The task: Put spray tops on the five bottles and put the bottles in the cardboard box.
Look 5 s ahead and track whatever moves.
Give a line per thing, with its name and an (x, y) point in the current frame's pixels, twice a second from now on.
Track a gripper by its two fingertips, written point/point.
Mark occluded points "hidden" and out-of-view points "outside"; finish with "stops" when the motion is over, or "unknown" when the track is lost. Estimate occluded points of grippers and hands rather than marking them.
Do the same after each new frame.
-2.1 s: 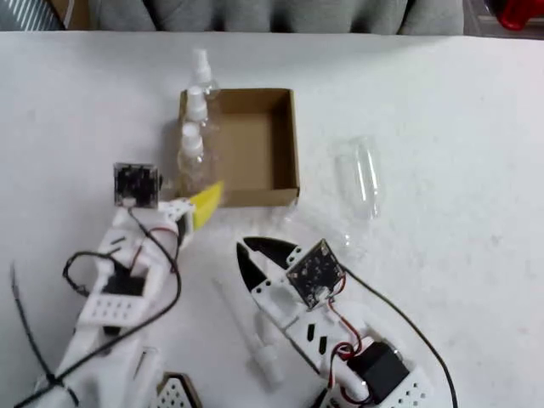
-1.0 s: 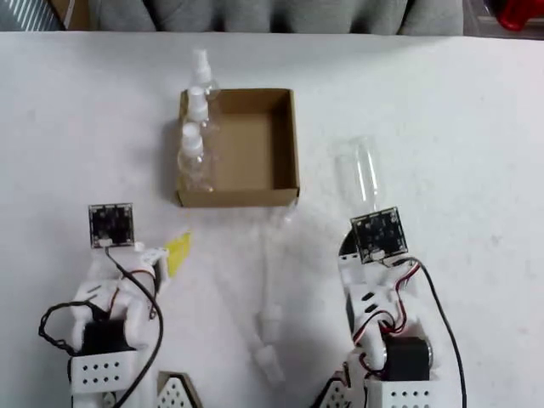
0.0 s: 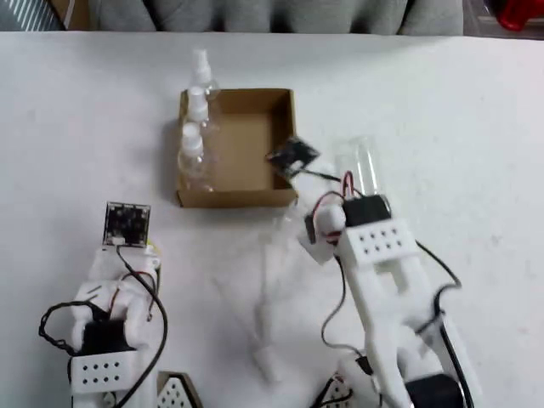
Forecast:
clear plastic bottle: (326, 233) (326, 233) (326, 233) (358, 246) (389, 258) (421, 271) (427, 245) (432, 275) (434, 269) (432, 268) (422, 257)
right gripper: (326, 233)/(337, 223) (320, 241)/(338, 220) (314, 246)/(335, 219) (353, 257)/(368, 229) (392, 268)/(401, 240) (430, 279)/(434, 250) (439, 257)/(445, 224) (468, 274)/(488, 247) (491, 286)/(511, 282) (476, 272)/(488, 276) (464, 247)/(473, 253)

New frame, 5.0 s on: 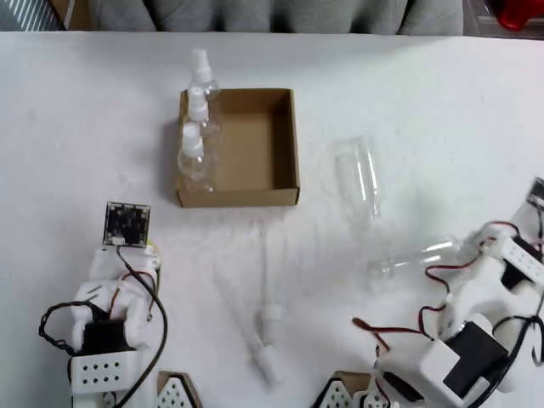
clear plastic bottle: (422, 257) (404, 233) (406, 234) (415, 241) (421, 246) (420, 246) (418, 247) (417, 247) (426, 243) hidden hidden
right gripper: (464, 247)/(473, 253) (442, 209)/(454, 218) (434, 205)/(452, 218) (426, 212)/(451, 229) (419, 218)/(450, 239) (415, 223)/(447, 244) (411, 229)/(443, 249) (407, 232)/(439, 251) (412, 230)/(444, 250) (455, 236)/(489, 247) (475, 254)/(509, 257)

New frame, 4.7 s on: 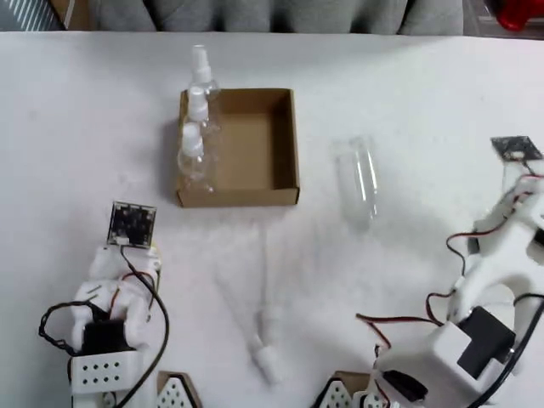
left gripper: (144, 242)/(153, 244) (144, 242)/(153, 244) (144, 242)/(153, 244) (144, 242)/(153, 244) (144, 242)/(153, 244) (144, 242)/(153, 244) (144, 243)/(153, 245) (144, 244)/(152, 246) (152, 245)/(160, 248) (165, 248)/(174, 251) (188, 258)/(200, 264)
right gripper: (476, 241)/(510, 249) (474, 263)/(508, 263) (475, 265)/(509, 263) (475, 263)/(508, 262) (484, 256)/(518, 254) (495, 264)/(528, 265) (499, 262)/(531, 267) (504, 259)/(534, 268) (492, 274)/(521, 287) (469, 300)/(496, 318) (458, 316)/(483, 337)

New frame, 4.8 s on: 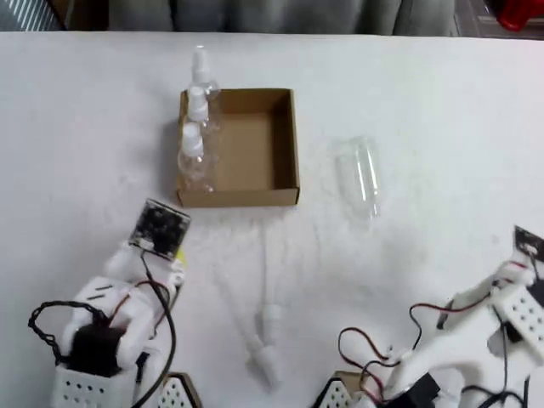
white spray top with tube: (269, 301) (269, 301) (269, 301) (269, 301) (267, 301) (255, 292) (239, 278) hidden hidden hidden hidden
left gripper: (173, 249)/(182, 252) (210, 272)/(226, 283) (248, 295)/(271, 313) (266, 310)/(296, 329) (260, 310)/(287, 324) (250, 301)/(269, 313) (206, 279)/(225, 289) (137, 249)/(152, 254) (90, 231)/(106, 230) (75, 229)/(98, 224) (61, 227)/(90, 217)
right gripper: (456, 316)/(481, 337) (462, 317)/(486, 339) (468, 318)/(490, 341) stops

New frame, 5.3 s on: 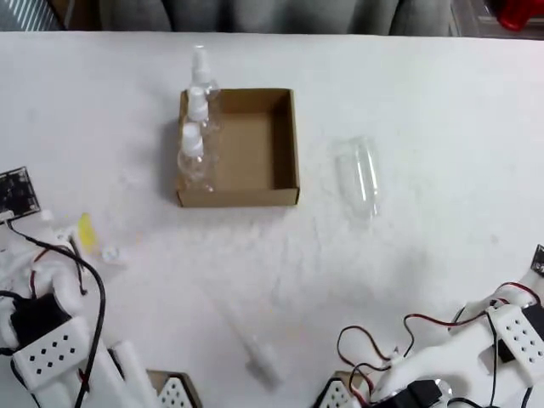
white spray top with tube: (78, 252) (71, 266) (65, 277) hidden hidden hidden hidden hidden hidden hidden hidden
left gripper: (53, 226)/(86, 213) (48, 236)/(85, 231) (48, 246)/(87, 248) (65, 254)/(101, 265) (70, 257)/(98, 279) (76, 258)/(98, 283) (83, 261)/(99, 283) (85, 267)/(98, 284) (95, 267)/(109, 280) (124, 257)/(140, 270) (140, 251)/(158, 263)
right gripper: (468, 317)/(490, 341) (466, 315)/(488, 339) (463, 314)/(486, 338) (463, 314)/(485, 338) (462, 314)/(485, 338) (462, 314)/(485, 338) (462, 314)/(485, 338) (462, 314)/(485, 338) (461, 309)/(486, 330) (458, 297)/(488, 310) (444, 274)/(477, 275)

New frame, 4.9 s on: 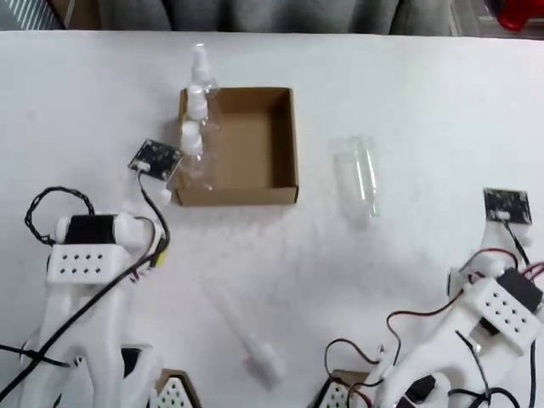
clear plastic bottle: hidden (416, 241) (358, 199) (315, 176) (289, 192) (267, 209) (263, 213) (266, 211) stops
white spray top with tube: hidden hidden hidden hidden hidden (137, 83) (188, 44) (219, 41) (245, 82) (250, 117) (254, 153)
left gripper: (141, 252)/(159, 263) (138, 248)/(156, 259) (132, 241)/(151, 251) (125, 218)/(146, 226) (115, 149)/(140, 153) (125, 65)/(158, 64) (166, 12)/(210, 11) (198, 5)/(244, 7) (228, 43)/(263, 44) (233, 85)/(268, 86) (239, 126)/(274, 129)
right gripper: (456, 280)/(490, 286) (392, 248)/(426, 233) (333, 203)/(372, 193) (289, 179)/(331, 169) (264, 196)/(307, 181) (243, 216)/(286, 199) (239, 221)/(281, 202) (242, 219)/(285, 201) stops

